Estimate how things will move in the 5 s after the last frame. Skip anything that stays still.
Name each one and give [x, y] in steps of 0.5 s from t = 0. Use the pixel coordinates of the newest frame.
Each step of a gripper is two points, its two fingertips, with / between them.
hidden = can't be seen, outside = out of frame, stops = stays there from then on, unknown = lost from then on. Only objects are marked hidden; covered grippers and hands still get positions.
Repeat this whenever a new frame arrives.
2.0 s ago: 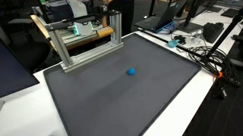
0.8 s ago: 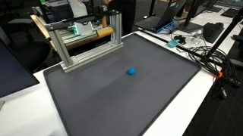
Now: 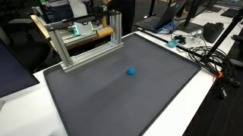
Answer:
wooden roller with handle: [105, 28] [105, 28] [105, 28] [105, 28] [105, 28] [105, 28] [105, 28] [105, 27] [113, 24] [127, 19] [137, 29]
gripper: outside [98, 2]/[112, 1] [98, 8]/[111, 7] [97, 11]/[110, 9] [96, 11]/[108, 9] [96, 11]/[108, 9] [98, 12]/[107, 11] [100, 12]/[106, 11] [102, 4]/[109, 3] outside [133, 9]/[140, 8]

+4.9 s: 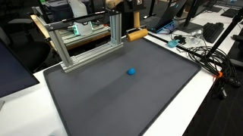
wooden roller with handle: [137, 29] [138, 32] [138, 40] [136, 51] [135, 58] [134, 60] [135, 62] [135, 63] [135, 63] [135, 64] [136, 65]
gripper: [132, 7]/[139, 5] [134, 12]/[142, 10] [137, 21]/[144, 19] [135, 37]/[142, 35] [131, 43]/[138, 41] [132, 46]/[139, 44] [131, 48]/[139, 46] [132, 49]/[139, 47] [133, 50]/[140, 48] [133, 51]/[141, 49] [134, 52]/[141, 50]

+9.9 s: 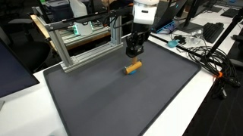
wooden roller with handle: [133, 64] [134, 65] [136, 66] [137, 68] [138, 68] [136, 66] [134, 64] [136, 61] stops
blue dough: [132, 71] [132, 71] [133, 72] [133, 71] [133, 71] hidden hidden [134, 67] stops
gripper: [132, 53]/[138, 50] [133, 53]/[139, 50] [134, 54]/[141, 52] [135, 55]/[142, 53] [136, 57]/[143, 54] [134, 55]/[141, 52] [132, 53]/[138, 50] [134, 49]/[139, 46] [135, 48]/[141, 45] [134, 48]/[140, 45] [133, 49]/[139, 46]

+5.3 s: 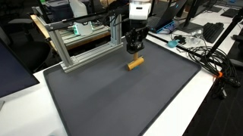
wooden roller with handle: [136, 60] [135, 60] [134, 59] [134, 57] [134, 54] [134, 54] [134, 57] [134, 59] [135, 60] stops
gripper: [133, 49]/[139, 46] [128, 53]/[135, 51] [131, 43]/[137, 40] [137, 32]/[140, 30] [134, 33]/[134, 31] [134, 34]/[134, 31] [134, 40]/[133, 37] [136, 43]/[134, 40] [138, 45]/[136, 41] [139, 46]/[136, 42] [138, 47]/[136, 43]

